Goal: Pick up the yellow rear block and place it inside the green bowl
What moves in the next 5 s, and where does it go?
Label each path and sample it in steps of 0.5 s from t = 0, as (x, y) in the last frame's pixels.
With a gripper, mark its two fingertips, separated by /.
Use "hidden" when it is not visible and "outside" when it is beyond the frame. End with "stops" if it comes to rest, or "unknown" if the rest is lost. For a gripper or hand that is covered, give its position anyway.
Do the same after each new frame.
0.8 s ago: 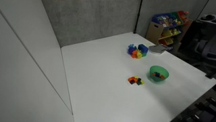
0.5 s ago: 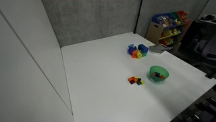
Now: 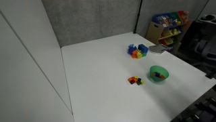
gripper: outside (205, 39)/(196, 42) (189, 55)/(181, 58) (178, 67)/(170, 70) (169, 74)/(162, 79) (161, 78)/(155, 83) (159, 79)/(153, 84) (157, 80)/(151, 85) (153, 82)/(148, 88) (150, 82)/(145, 88) (147, 81)/(142, 87)

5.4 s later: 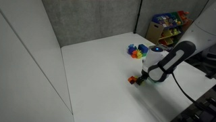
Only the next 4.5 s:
yellow block: (142, 82) (143, 81) (143, 80) (144, 77) (150, 69) (158, 69) (161, 76) stops
gripper: (145, 79)/(139, 84) (145, 81)/(140, 85) (142, 81)/(140, 82) (144, 76)/(142, 78) (150, 68)/(147, 69) (161, 66)/(158, 67) (166, 69)/(161, 70) (170, 65)/(162, 68) (182, 56)/(173, 58) (199, 37)/(189, 40)

